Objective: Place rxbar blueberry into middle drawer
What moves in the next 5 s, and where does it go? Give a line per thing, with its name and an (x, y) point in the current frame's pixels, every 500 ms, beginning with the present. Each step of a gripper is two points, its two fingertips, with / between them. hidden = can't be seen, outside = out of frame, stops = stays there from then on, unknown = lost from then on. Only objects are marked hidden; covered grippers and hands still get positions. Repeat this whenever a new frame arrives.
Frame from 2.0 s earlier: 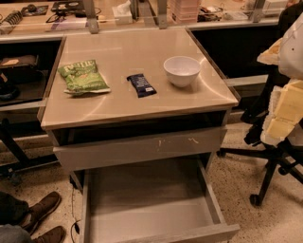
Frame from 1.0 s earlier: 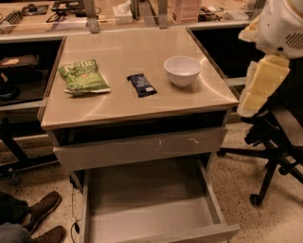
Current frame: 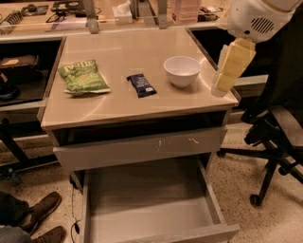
robot gripper with yellow fingers: (217, 94)/(216, 82) (196, 89)/(196, 77) (185, 87)/(185, 75) (173, 99)/(174, 87) (159, 112)/(161, 99) (156, 110)/(158, 97) (145, 104)/(148, 91) (137, 97)/(139, 84) (137, 97)/(140, 84) (135, 95)/(138, 82) (133, 94)/(137, 81)

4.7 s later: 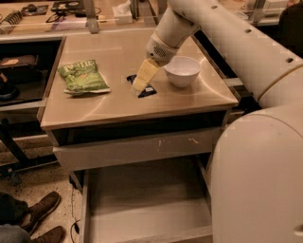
dark blue RXBAR snack bar: (142, 85) (142, 85) (142, 85) (142, 85) (142, 85) (143, 90) (143, 93) (143, 94) (143, 95) (143, 98) (146, 103)
robot gripper with yellow fingers: (134, 94)/(138, 81) (132, 94)/(136, 81) (131, 95)/(135, 81) (130, 96)/(134, 82) (131, 97)/(134, 82) (133, 94)/(134, 86) (133, 94)/(134, 90) (132, 94)/(134, 92) (132, 94)/(133, 91) (132, 95)/(134, 92) (135, 99)/(137, 97)

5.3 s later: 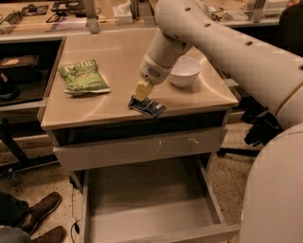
dark blue RXBAR snack bar: (147, 106) (147, 110) (147, 126) (145, 143) (141, 157) (136, 169) (132, 178) (128, 186) (128, 196) (127, 198) (122, 206)
robot gripper with yellow fingers: (137, 102)/(139, 100) (137, 105)/(139, 102) (138, 118)/(139, 116) (136, 135)/(138, 133) (132, 149)/(134, 146) (128, 160)/(129, 158) (123, 169)/(125, 167) (122, 177)/(123, 175) (123, 187)/(124, 184) (122, 189)/(123, 187) (119, 196)/(120, 194)

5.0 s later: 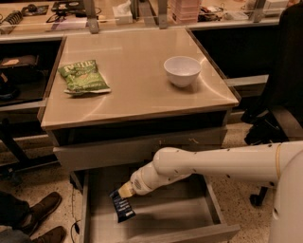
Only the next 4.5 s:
dark blue RXBAR snack bar: (122, 206) (122, 207) (121, 206) (124, 204) (127, 203) (130, 200) (132, 198) stops
robot gripper with yellow fingers: (119, 196)/(120, 194) (119, 198)/(120, 195) (118, 197)/(119, 195) (122, 196)/(123, 193) (126, 194)/(127, 192) (129, 192)/(130, 189) (130, 190)/(131, 188) (130, 190)/(131, 188) (123, 189)/(130, 191) (116, 189)/(129, 192)

